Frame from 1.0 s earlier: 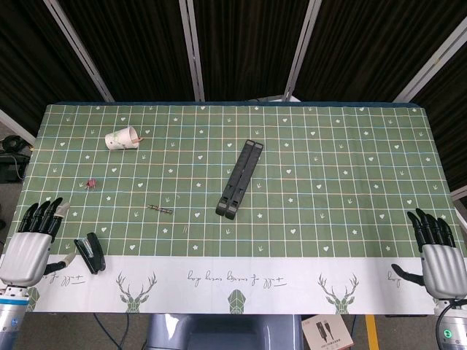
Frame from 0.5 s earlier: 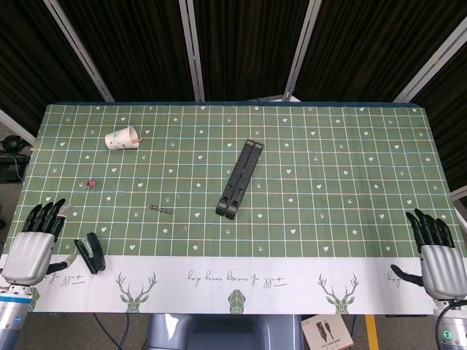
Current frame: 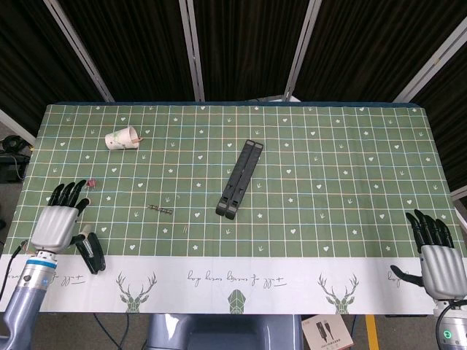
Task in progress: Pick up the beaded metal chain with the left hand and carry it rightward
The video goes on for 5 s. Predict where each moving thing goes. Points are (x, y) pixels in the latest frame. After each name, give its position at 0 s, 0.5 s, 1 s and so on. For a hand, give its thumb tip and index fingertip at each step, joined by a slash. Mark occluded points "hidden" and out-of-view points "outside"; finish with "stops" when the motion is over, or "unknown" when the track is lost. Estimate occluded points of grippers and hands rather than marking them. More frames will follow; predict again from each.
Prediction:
beaded metal chain: (160, 209) (160, 209) (160, 209) (160, 209) (160, 209) (161, 209) (162, 202) (170, 196) hidden hidden hidden
left robot hand: (89, 227)/(88, 201) (120, 212)/(123, 192) (141, 208)/(143, 195) (144, 208)/(145, 198) (148, 209)/(149, 201) (150, 209)/(153, 202) (152, 203)/(154, 195) (160, 196)/(163, 189) (175, 204)/(179, 198) (183, 214)/(188, 208) (184, 219)/(189, 214)

